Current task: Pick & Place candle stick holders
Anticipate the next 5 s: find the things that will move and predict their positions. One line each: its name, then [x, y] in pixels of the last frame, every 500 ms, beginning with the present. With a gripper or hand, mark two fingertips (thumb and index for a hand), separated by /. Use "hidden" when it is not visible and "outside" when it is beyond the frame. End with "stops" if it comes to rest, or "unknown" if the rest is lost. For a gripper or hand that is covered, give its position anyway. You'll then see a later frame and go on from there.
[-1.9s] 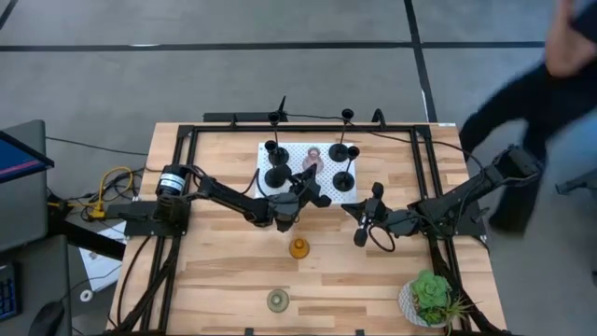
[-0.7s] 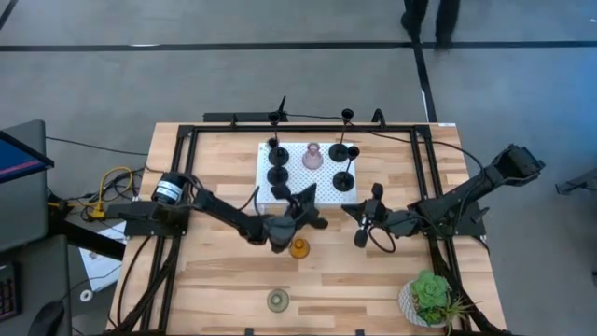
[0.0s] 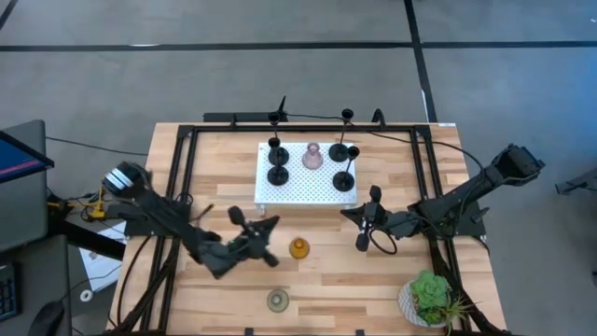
robot's left gripper: [279, 216]/[279, 216] [270, 238]/[270, 239] [274, 242]/[274, 243] [274, 248]/[274, 248] [277, 247]/[275, 253] [292, 243]/[291, 250] [295, 242]/[294, 249] [295, 242]/[294, 249] [297, 239]/[296, 247] [299, 235]/[296, 251] [304, 234]/[301, 252]

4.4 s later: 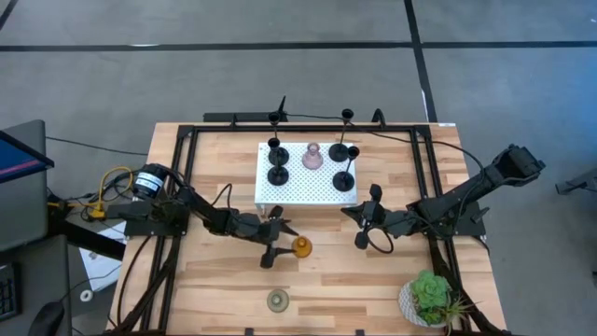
amber glass candle holder: [301, 246] [301, 246] [301, 246] [301, 246] [301, 246] [301, 245] [302, 240] [307, 222] [315, 192] [318, 185] [320, 185]
robot's left gripper: [299, 236]/[296, 251] [302, 234]/[299, 252] [304, 232]/[302, 250] [312, 235]/[309, 252] [312, 237]/[310, 250] [312, 239]/[311, 247] [312, 238]/[311, 246] [319, 215]/[320, 224] [323, 176]/[326, 184] [331, 174]/[334, 182] [328, 172]/[332, 179]

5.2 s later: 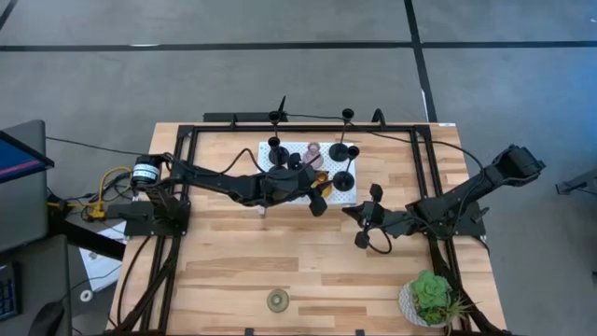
robot's left gripper: [328, 172]/[332, 180] [328, 174]/[332, 181] [328, 167]/[332, 176] [327, 165]/[333, 175] [330, 158]/[338, 172] [328, 160]/[334, 175] [311, 199]/[311, 202] [287, 248]/[287, 248] [252, 276]/[252, 277] [256, 270]/[255, 271] [264, 272]/[260, 278]

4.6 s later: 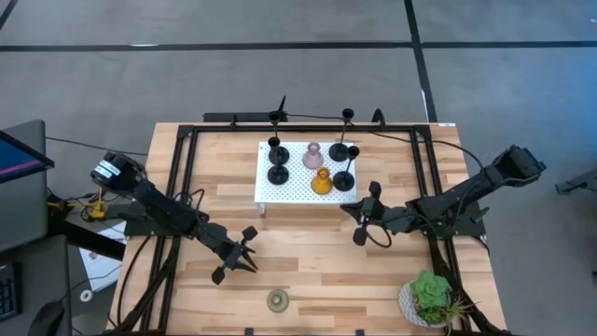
green glass candle holder: [278, 301] [278, 301] [278, 301] [278, 301] [278, 301] [278, 300] [278, 300] [279, 300] [279, 300] [280, 292] [282, 258]
robot's left gripper: [257, 270]/[256, 272] [263, 277]/[258, 283] [276, 284]/[264, 298] [283, 291]/[267, 308] [284, 292]/[268, 308] [289, 294]/[274, 311] [290, 294]/[275, 311] [290, 295]/[275, 311] [287, 298]/[278, 308] [287, 295]/[281, 302] [288, 260]/[284, 270]

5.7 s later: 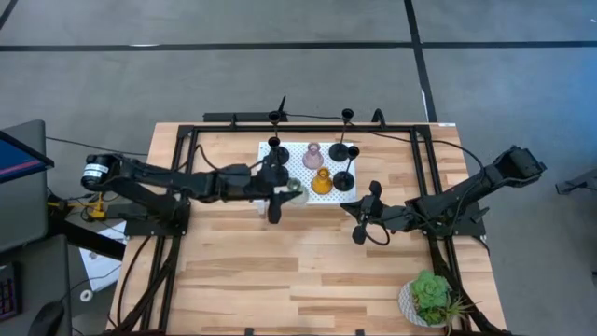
robot's left gripper: [300, 183]/[302, 192] [305, 172]/[308, 180] [305, 171]/[308, 180] [305, 171]/[308, 180] [305, 170]/[309, 180] [304, 168]/[310, 183] [305, 174]/[310, 190] [296, 174]/[301, 188] [292, 185]/[296, 198] [290, 200]/[292, 211] [293, 204]/[294, 211]

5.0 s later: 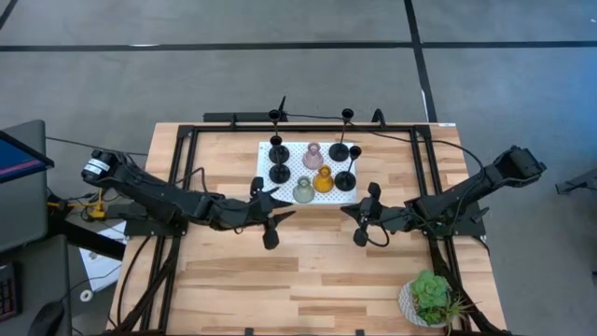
human hand: outside outside outside outside outside outside [593, 205]/[586, 213] [576, 280]/[564, 274] outside outside outside
robot's left gripper: [293, 204]/[294, 211] [307, 213]/[308, 213] [307, 194]/[307, 194] [307, 183]/[307, 183] [307, 181]/[307, 181] [307, 202]/[307, 202] [285, 236]/[285, 236] [263, 222]/[263, 222] [265, 220]/[265, 220] [261, 202]/[261, 202] [242, 195]/[242, 195]
robot's right gripper: [340, 209]/[340, 209] [341, 209]/[341, 209] [341, 209]/[341, 209] [341, 209]/[341, 209] [341, 209]/[341, 209] [341, 209]/[341, 209] [341, 211]/[341, 211] [339, 217]/[339, 217] [338, 216]/[338, 216] [338, 215]/[338, 215] [357, 215]/[357, 215]

